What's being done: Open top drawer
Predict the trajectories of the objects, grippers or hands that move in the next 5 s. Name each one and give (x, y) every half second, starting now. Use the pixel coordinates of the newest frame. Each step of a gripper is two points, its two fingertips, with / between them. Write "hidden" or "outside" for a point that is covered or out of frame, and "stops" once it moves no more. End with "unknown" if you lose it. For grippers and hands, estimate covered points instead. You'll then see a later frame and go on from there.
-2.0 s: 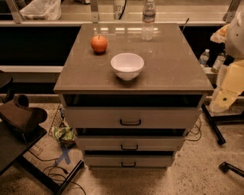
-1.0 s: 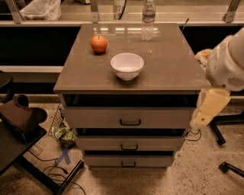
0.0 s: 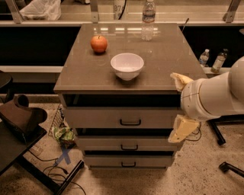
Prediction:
robot gripper with yellow fingers: (172, 75)/(172, 141) (170, 79)/(170, 142) (165, 93)/(165, 148) (162, 96)/(162, 148) (159, 100)/(159, 148) (158, 100)/(158, 147) (156, 101)/(157, 147) (155, 105)/(154, 140) (155, 106)/(152, 128) (154, 107)/(152, 123) (154, 108)/(152, 123)

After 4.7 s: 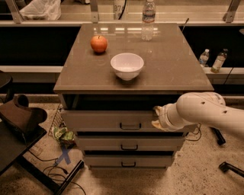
robot gripper with yellow fingers: (154, 108)/(152, 123) (154, 108)/(152, 122) (154, 108)/(152, 122) (154, 108)/(152, 122) (154, 108)/(152, 122) (154, 108)/(152, 122) (155, 104)/(154, 135) (156, 100)/(156, 146) (156, 100)/(157, 146) (154, 104)/(156, 144) (153, 108)/(153, 132)

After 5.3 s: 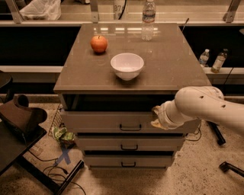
grey top drawer: (132, 115) (132, 115) (132, 116) (132, 116) (132, 116) (132, 116) (132, 116) (132, 116) (132, 116) (132, 118) (132, 121)
robot gripper with yellow fingers: (153, 109)/(152, 124) (153, 109)/(152, 124) (153, 110)/(152, 123) (152, 110)/(152, 124) (152, 110)/(152, 127) (152, 110)/(152, 130) (152, 109)/(154, 142) (152, 107)/(154, 141) (152, 110)/(153, 133) (153, 115)/(153, 127) (157, 121)/(157, 132)

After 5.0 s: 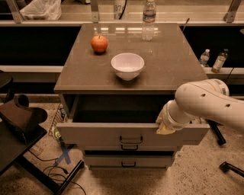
grey top drawer: (132, 121) (132, 123) (132, 125) (132, 128) stops
robot gripper with yellow fingers: (157, 121)/(157, 132) (161, 126)/(162, 136) (165, 130)/(166, 140) (171, 135)/(171, 145) (173, 137)/(173, 147) (174, 131)/(175, 137) (180, 117)/(181, 123) (177, 119)/(177, 126) (167, 120)/(168, 126) (156, 119)/(156, 125) (153, 120)/(154, 126)

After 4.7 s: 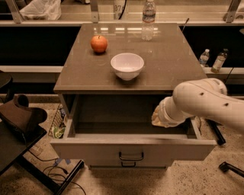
grey top drawer: (132, 129) (132, 129) (132, 129) (133, 133) (133, 136) (133, 137) stops
robot gripper with yellow fingers: (152, 118)/(153, 123) (154, 121)/(154, 127) (158, 130)/(158, 137) (158, 137)/(159, 144) (159, 141)/(159, 148) (160, 144)/(160, 151) (156, 140)/(157, 145) (153, 134)/(154, 139) (156, 139)/(157, 145) (158, 144)/(158, 150) (157, 141)/(158, 151)

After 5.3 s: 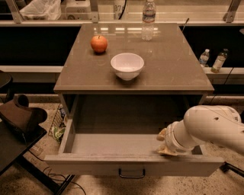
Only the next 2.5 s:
grey top drawer: (133, 138) (134, 148) stops
robot gripper with yellow fingers: (157, 138)/(157, 152) (161, 123)/(163, 171) (160, 126)/(162, 168) (157, 129)/(158, 145) (165, 106)/(166, 112) (182, 87)/(183, 95)

